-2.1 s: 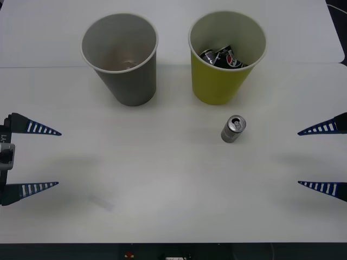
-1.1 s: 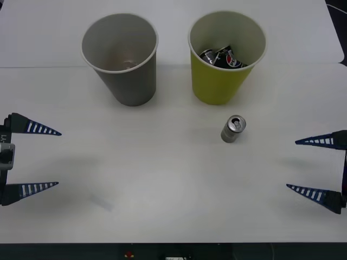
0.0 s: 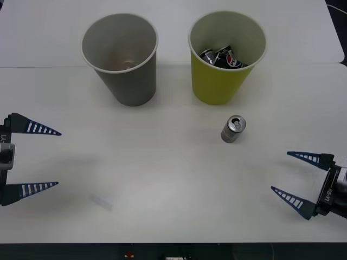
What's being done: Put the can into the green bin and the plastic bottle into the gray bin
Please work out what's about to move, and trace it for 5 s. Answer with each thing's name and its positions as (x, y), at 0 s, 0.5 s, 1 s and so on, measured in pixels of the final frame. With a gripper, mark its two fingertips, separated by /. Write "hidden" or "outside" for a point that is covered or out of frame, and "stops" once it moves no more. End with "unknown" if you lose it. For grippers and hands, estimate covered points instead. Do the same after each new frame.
black and silver soda can: (233, 129) (233, 129) (233, 129) (233, 129) (233, 129) (232, 128) (230, 126) (238, 127) (257, 131) (279, 137) (294, 128)
robot's right gripper: (274, 186)/(288, 155) (260, 178)/(276, 150) (242, 161)/(261, 137) (228, 146)/(249, 125) (217, 136)/(238, 116) (216, 127)/(228, 116) (220, 120)/(222, 119) (228, 120)/(229, 119) (245, 127)/(247, 125) (268, 131)/(269, 130) (286, 137)/(287, 134)

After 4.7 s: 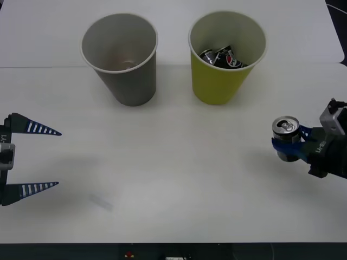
black and silver soda can: (287, 139) (297, 123) (308, 107) (302, 63) (290, 26) (266, 8) (244, 14) (230, 32) (225, 39) (224, 39) (222, 39)
robot's right gripper: (275, 134)/(277, 132) (289, 137)/(291, 135) (293, 98)/(295, 96) (287, 55)/(289, 54) (276, 17)/(278, 15) (252, 1)/outside (233, 15)/(235, 14) (224, 17)/(234, 9) (214, 20)/outside (214, 14)/outside (226, 25)/(255, 1)

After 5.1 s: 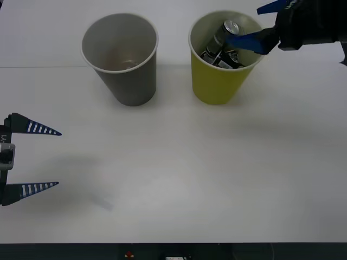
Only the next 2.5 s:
robot's right gripper: (229, 34)/(257, 7) (237, 72)/(263, 40) (244, 115)/(264, 77) (258, 144)/(273, 104) (281, 163)/(290, 120) (298, 171)/(304, 127)

